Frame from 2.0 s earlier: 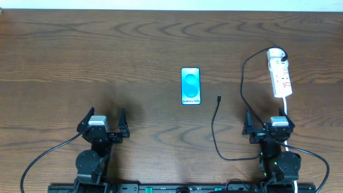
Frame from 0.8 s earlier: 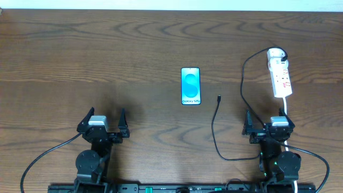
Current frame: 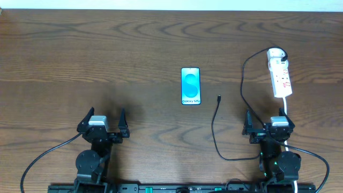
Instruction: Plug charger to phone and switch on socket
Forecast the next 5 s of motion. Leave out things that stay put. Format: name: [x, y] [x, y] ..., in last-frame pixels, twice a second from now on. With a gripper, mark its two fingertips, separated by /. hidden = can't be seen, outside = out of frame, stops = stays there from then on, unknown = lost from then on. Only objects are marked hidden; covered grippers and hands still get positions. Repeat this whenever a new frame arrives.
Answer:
robot's left gripper: [94, 110]/[122, 110] [97, 109]/[126, 111] [102, 108]/[129, 112] [99, 97]/[128, 99] [114, 86]/[141, 90] [106, 94]/[136, 94] [124, 93]/[152, 93] [126, 96]/[155, 97] [142, 81]/[169, 78] [158, 85]/[185, 83] [167, 90]/[192, 89]

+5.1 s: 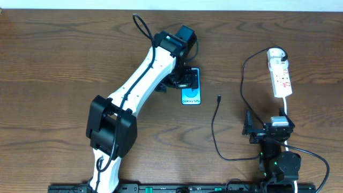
robot's left gripper: [167, 90]/[193, 89] [168, 93]/[193, 92] [171, 93]/[196, 92] [172, 98]/[196, 97] [171, 99]/[194, 99] [172, 101]/[196, 100] [175, 85]/[201, 85] [176, 83]/[200, 83] [181, 84]/[204, 83] [182, 86]/[205, 87] [182, 86]/[206, 86]

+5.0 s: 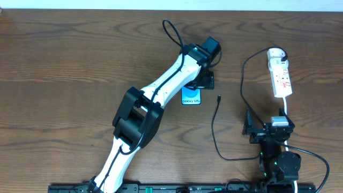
robot's left gripper: [182, 86]/[206, 86] [181, 87]/[205, 88] [180, 90]/[203, 91] [180, 91]/[203, 91] [179, 90]/[202, 91] [179, 89]/[202, 90] [179, 89]/[202, 90] [179, 89]/[202, 90] [179, 89]/[202, 90] [179, 89]/[202, 91] [178, 92]/[201, 93]

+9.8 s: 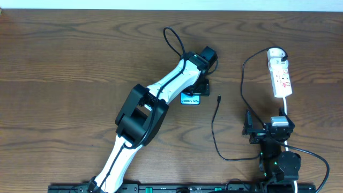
robot's left gripper: [177, 93]/[200, 94] [177, 93]/[200, 94] [177, 93]/[200, 94] [178, 93]/[200, 94] [179, 89]/[202, 90] [176, 86]/[198, 87] [177, 85]/[199, 86] [181, 84]/[196, 85] [179, 84]/[199, 85] [179, 85]/[198, 86] [178, 86]/[196, 87]

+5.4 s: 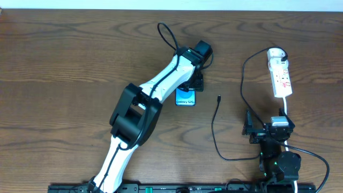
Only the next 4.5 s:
blue-screen smartphone: [185, 86] [185, 89] [184, 93] [182, 97] [181, 101] [180, 102] [180, 100] [188, 87] [186, 75] [182, 66]
robot's left gripper: [177, 88]/[195, 89] [177, 92]/[196, 93] [172, 102]/[190, 103] [170, 101]/[193, 103] [170, 101]/[191, 102] [171, 101]/[190, 102] [170, 104]/[189, 105] [180, 91]/[198, 85] [179, 77]/[187, 59] [179, 75]/[184, 53]

